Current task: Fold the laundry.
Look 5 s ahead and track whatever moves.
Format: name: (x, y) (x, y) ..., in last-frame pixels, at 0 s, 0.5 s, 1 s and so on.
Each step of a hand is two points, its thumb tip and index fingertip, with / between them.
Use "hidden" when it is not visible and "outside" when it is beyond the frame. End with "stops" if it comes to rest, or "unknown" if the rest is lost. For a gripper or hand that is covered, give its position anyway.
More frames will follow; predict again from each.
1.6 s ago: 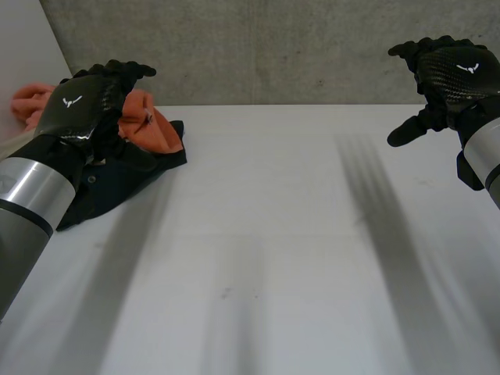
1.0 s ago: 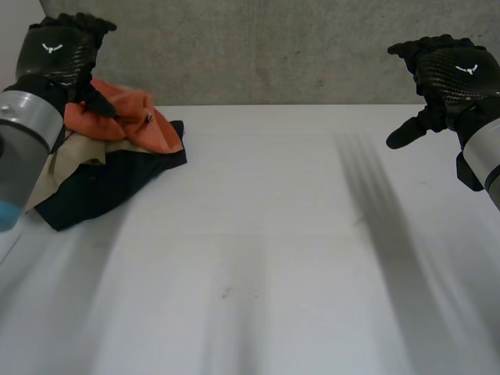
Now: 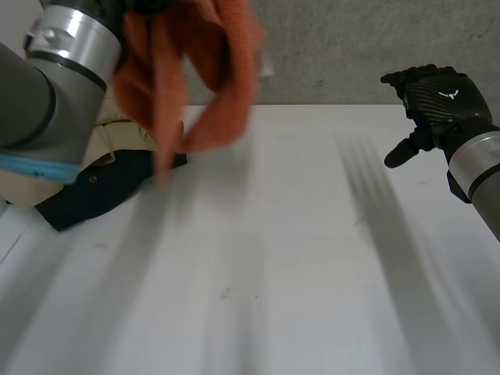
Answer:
orange towel: (190, 70) (217, 108) (245, 145) (271, 161) (280, 128) (264, 214) (279, 199) (270, 195) (250, 179) (235, 171) (238, 187)
left robot hand: (168, 6)/(180, 0) (182, 54)/(193, 39) (196, 101)/(206, 78) (206, 144)/(218, 111) (195, 166)/(217, 113) (189, 189)/(214, 112) (227, 213)/(243, 163) (234, 212)/(249, 172) (212, 206)/(228, 165) (189, 210)/(207, 164) (169, 247)/(190, 190)
right robot hand: (387, 163)/(382, 80) (364, 156)/(357, 94) (340, 148)/(331, 109) (324, 143)/(312, 121) (331, 152)/(316, 126) (326, 151)/(308, 128) (310, 87)/(300, 78) (325, 108)/(315, 97) (347, 141)/(336, 124) (360, 182)/(348, 153) (343, 239)/(327, 186)

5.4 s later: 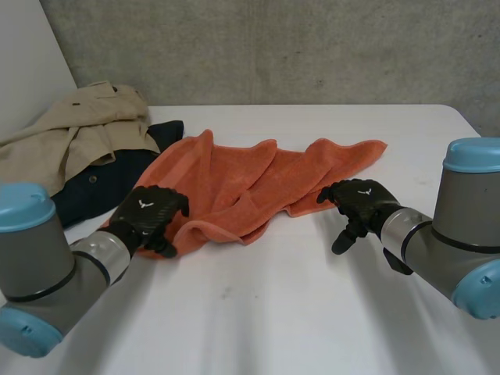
orange towel: (238, 187) (252, 178) (228, 165) (221, 170) (223, 172) (235, 175) (266, 186) (281, 63) (285, 150) (279, 183) (291, 187)
left robot hand: (173, 253)/(186, 214) (179, 175)/(188, 155) (163, 98)/(167, 84) (160, 79)/(162, 69) (166, 77)/(169, 68) (164, 95)/(167, 84) (141, 150)/(145, 134) outside (178, 184)/(193, 148) (146, 227)/(158, 181) (136, 214)/(147, 173)
right robot hand: (335, 250)/(319, 201) (317, 245)/(303, 194) (300, 208)/(291, 181) (312, 235)/(301, 200) (300, 258)/(289, 214) (317, 211)/(306, 177) (427, 134)/(414, 117) outside (411, 142)/(402, 121) (424, 183)/(414, 165) (444, 179)/(433, 162)

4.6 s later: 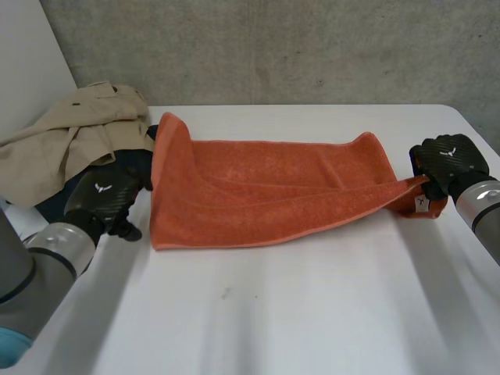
orange towel: (277, 190) (294, 186) (311, 182) (328, 178) (312, 87) (303, 139) (304, 221) (316, 226) stops
left robot hand: (139, 236)/(151, 187) (136, 209)/(147, 170) (132, 182)/(142, 152) (129, 155)/(138, 134) (140, 88)/(148, 64) (146, 180)/(157, 155) (164, 245)/(180, 213) (182, 197)/(203, 154) (181, 212)/(208, 153) (180, 215)/(208, 151) (181, 209)/(209, 140)
right robot hand: (427, 191)/(416, 173) (448, 177)/(438, 159) (470, 162)/(459, 145) (492, 148)/(480, 131) outside (467, 258)/(437, 230) (458, 236)/(432, 204) (442, 199)/(422, 162) (468, 243)/(443, 190) (498, 250)/(493, 202) (491, 255)/(473, 207)

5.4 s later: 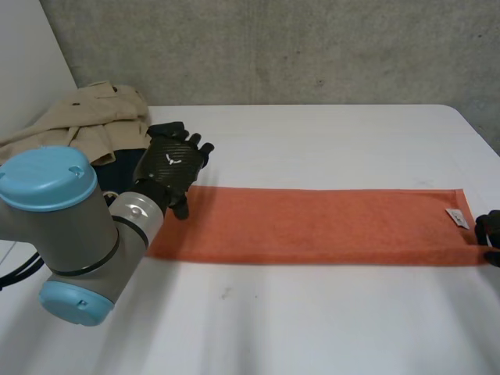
orange towel: (320, 226) (344, 233) (273, 233) (264, 237) (254, 241) (248, 244) (248, 245) (251, 241) (295, 210) (444, 151) (470, 161)
left robot hand: (183, 216)/(212, 146) (166, 204)/(194, 128) (157, 199)/(179, 125) (178, 200)/(199, 122) (199, 200)/(219, 119) (215, 232)/(228, 153) (238, 264)/(259, 191) (282, 213)/(348, 133) (290, 217)/(360, 138) (296, 207)/(368, 121) (279, 190)/(340, 102)
right robot hand: (487, 256)/(480, 241) (486, 187)/(469, 160) (192, 248)/(179, 228) (229, 240)/(210, 200) (266, 232)/(241, 171) (288, 243)/(262, 175) (294, 274)/(272, 211) (303, 275)/(288, 212) (330, 223)/(325, 191) (455, 160)/(461, 137) outside

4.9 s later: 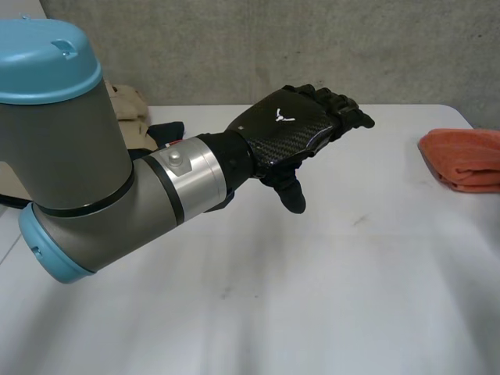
khaki shorts: (75, 141) (75, 141) (78, 138) (120, 125) (160, 149) (174, 157) (243, 225) (285, 266) (278, 245) (289, 151) (296, 158)
left robot hand: (300, 210)/(372, 124) (195, 107)/(214, 16) (74, 131)/(77, 98) (153, 51)/(164, 23) (195, 143)/(209, 78) (167, 134)/(179, 92) (200, 178)/(214, 129) (237, 231)/(255, 172) (248, 226)/(266, 159) outside (200, 114)/(211, 44)
right robot hand: outside (445, 174)/(425, 109) (419, 230)/(384, 166) (427, 222)/(394, 155) (439, 223)/(409, 154) (437, 227)/(408, 158) (435, 225)/(409, 154) (400, 255)/(371, 180) (358, 243)/(329, 182) outside (362, 117)/(358, 53)

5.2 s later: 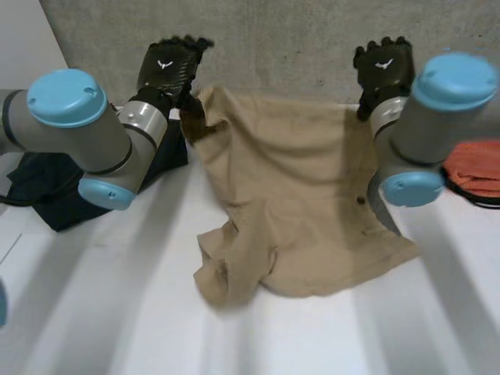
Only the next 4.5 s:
khaki shorts: (293, 195) (291, 204) (290, 213) (291, 222) (299, 222) (290, 136) (278, 89) (277, 216) (283, 238) (284, 205)
left robot hand: (200, 114)/(211, 44) (205, 182)/(218, 120) (210, 250)/(226, 196) (206, 298)/(227, 248) (190, 277)/(216, 229) (195, 94)/(207, 62) (174, 106)/(186, 81) (188, 289)/(207, 253) (192, 266)/(210, 234) (202, 146)/(218, 91)
right robot hand: (362, 117)/(358, 53) (377, 168)/(366, 117) (392, 219)/(373, 182) (410, 248)/(386, 220) (437, 226)/(410, 199) (408, 110)/(393, 85) (394, 94)/(382, 79) (381, 260)/(358, 237) (394, 252)/(370, 226) (378, 174)/(359, 125)

